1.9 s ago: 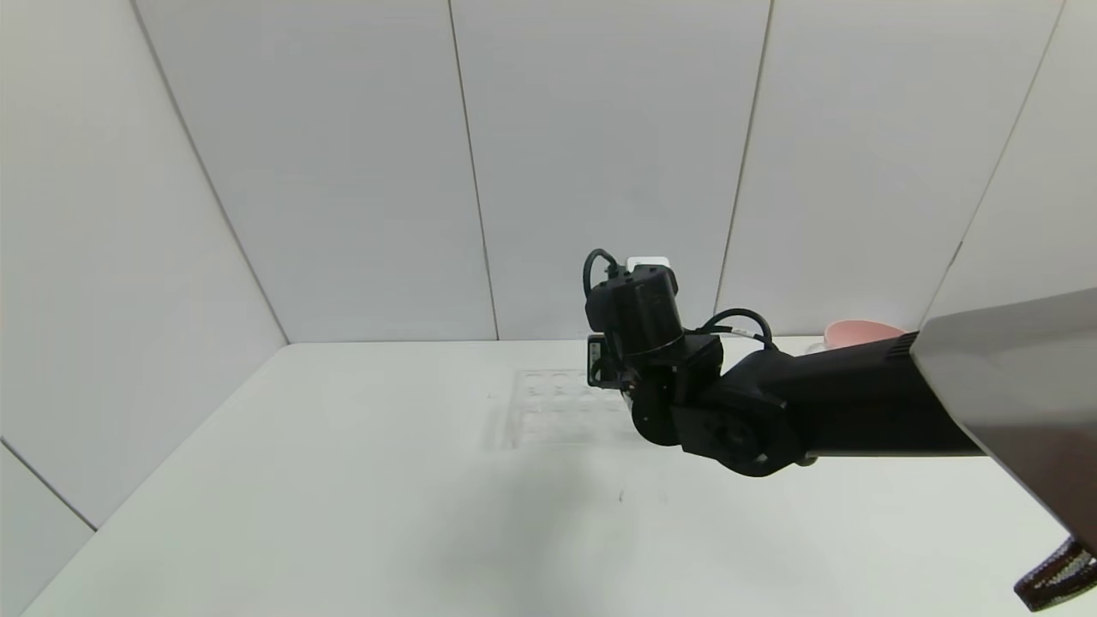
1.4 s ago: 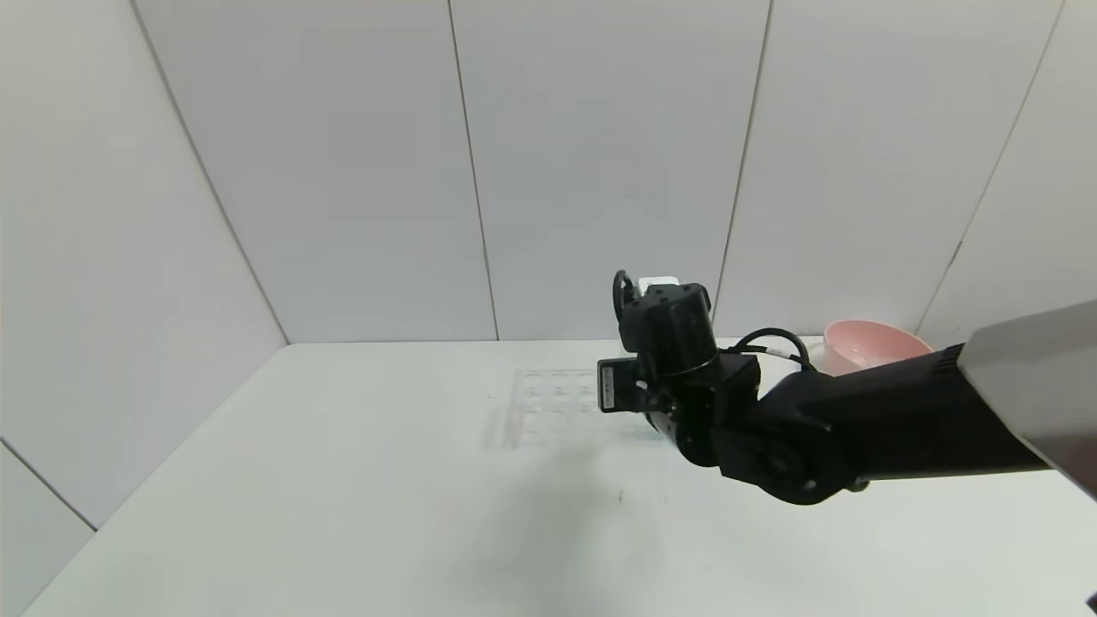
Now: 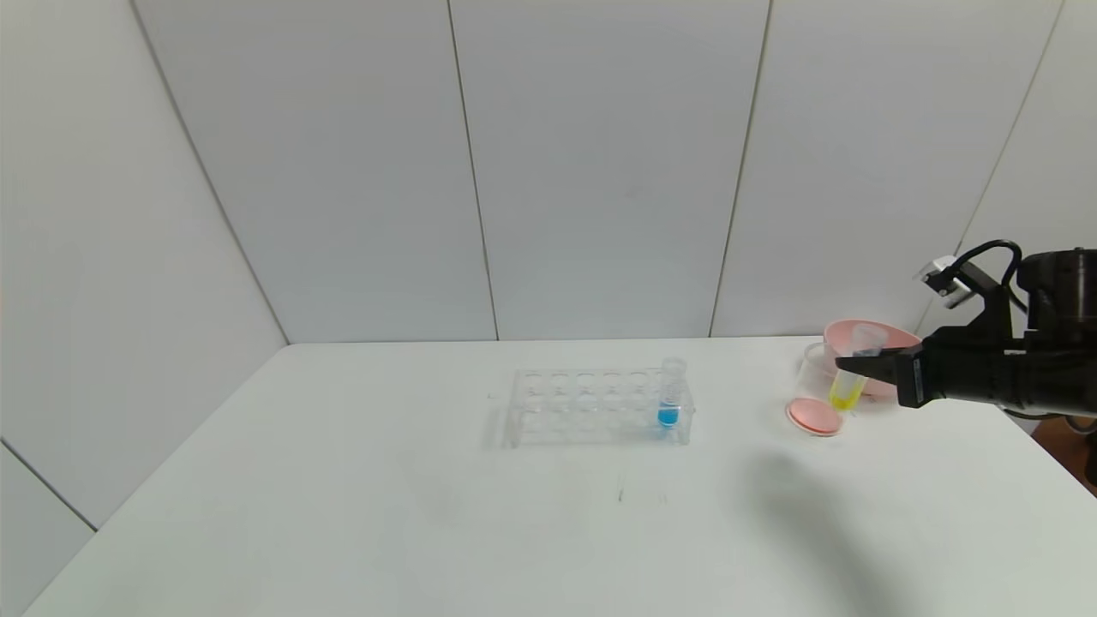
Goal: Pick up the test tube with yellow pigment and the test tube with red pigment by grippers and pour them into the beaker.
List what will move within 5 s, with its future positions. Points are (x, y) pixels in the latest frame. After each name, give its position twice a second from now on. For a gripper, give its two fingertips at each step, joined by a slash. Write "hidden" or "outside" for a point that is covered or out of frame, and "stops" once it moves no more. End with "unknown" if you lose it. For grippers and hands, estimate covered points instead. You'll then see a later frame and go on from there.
test tube with yellow pigment: (855, 368) (916, 362) (925, 347) (906, 340) (892, 347) (890, 351) (899, 352) (901, 353) (905, 354) (912, 353) (919, 347)
robot's right gripper: (840, 365)/(854, 360) (902, 360)/(913, 350) (915, 350)/(922, 338) (892, 340)/(897, 328) (871, 351)/(876, 337) (874, 360)/(879, 346) (887, 357)/(893, 342) (888, 357)/(894, 342) (890, 360)/(895, 344) (899, 363)/(903, 346) (907, 359)/(910, 341)

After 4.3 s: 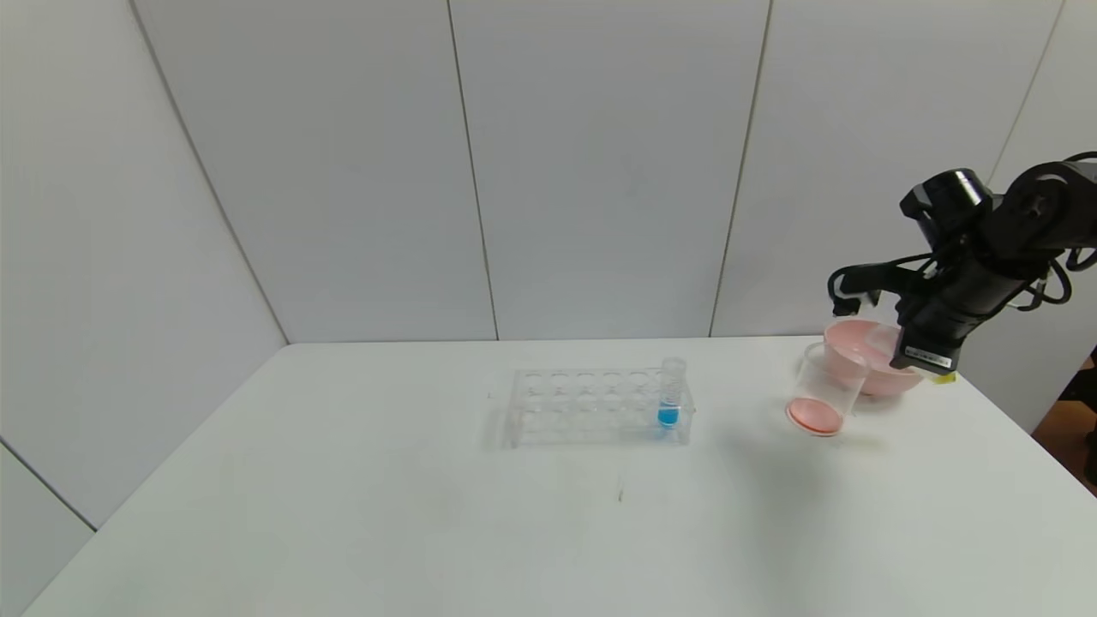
test tube with yellow pigment: (910, 355) (917, 349) (924, 343) (926, 338) (927, 333) (933, 323) (934, 308) (931, 301) (906, 316) (899, 320) (915, 268)
robot's right gripper: (896, 363)/(901, 346) (905, 360)/(909, 342) (916, 353)/(918, 334) (914, 340)/(914, 321) (916, 340)/(915, 321) (922, 333)/(918, 313) (922, 320)/(917, 299) (919, 315)/(914, 295) (896, 325)/(895, 305) (876, 321)/(885, 306) (898, 266)/(916, 258)

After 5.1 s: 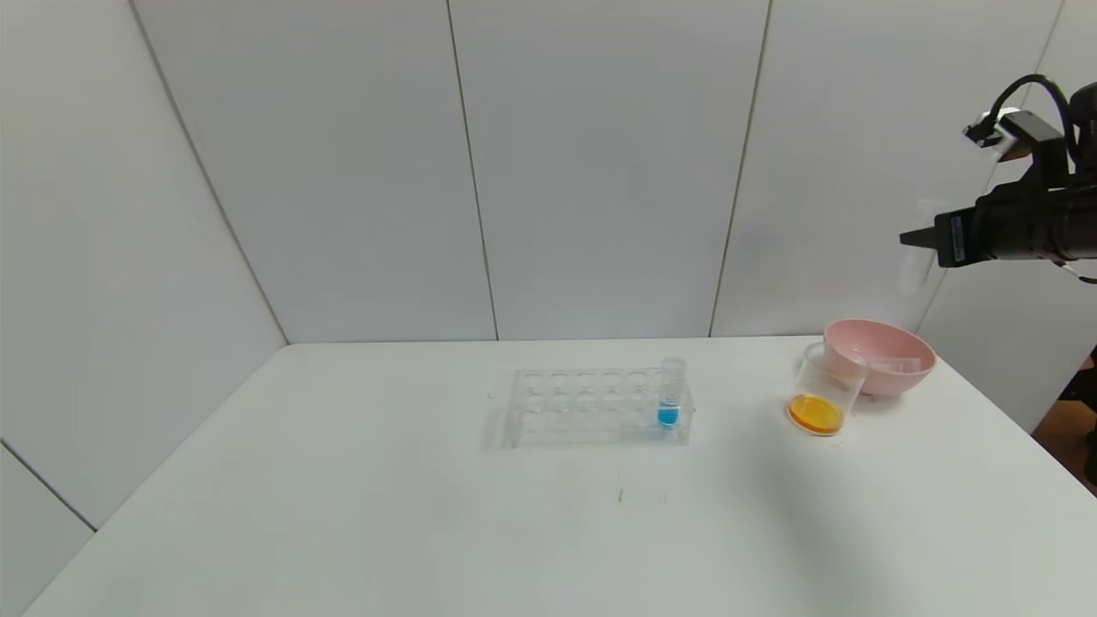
test tube with yellow pigment: (920, 249) (926, 253) (917, 295) (913, 317) (910, 324) (909, 326) (908, 329) (892, 350) (883, 353) stops
robot's right gripper: (904, 245)/(923, 239) (921, 244)/(942, 243) (906, 288)/(925, 288) (906, 311)/(925, 312) (901, 318)/(920, 319) (900, 322)/(918, 323) (896, 324)/(921, 325) (884, 321)/(936, 324) (883, 316)/(946, 319) (878, 325)/(949, 329) (856, 337)/(934, 335)

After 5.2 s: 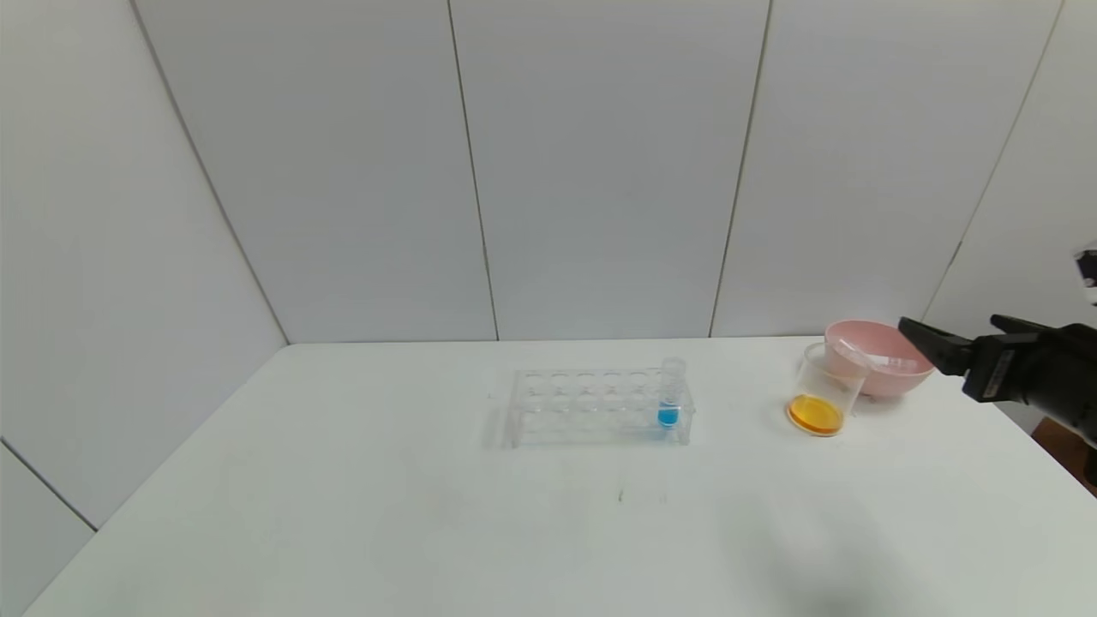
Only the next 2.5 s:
robot's right gripper: (899, 328)/(986, 326) outside outside stops

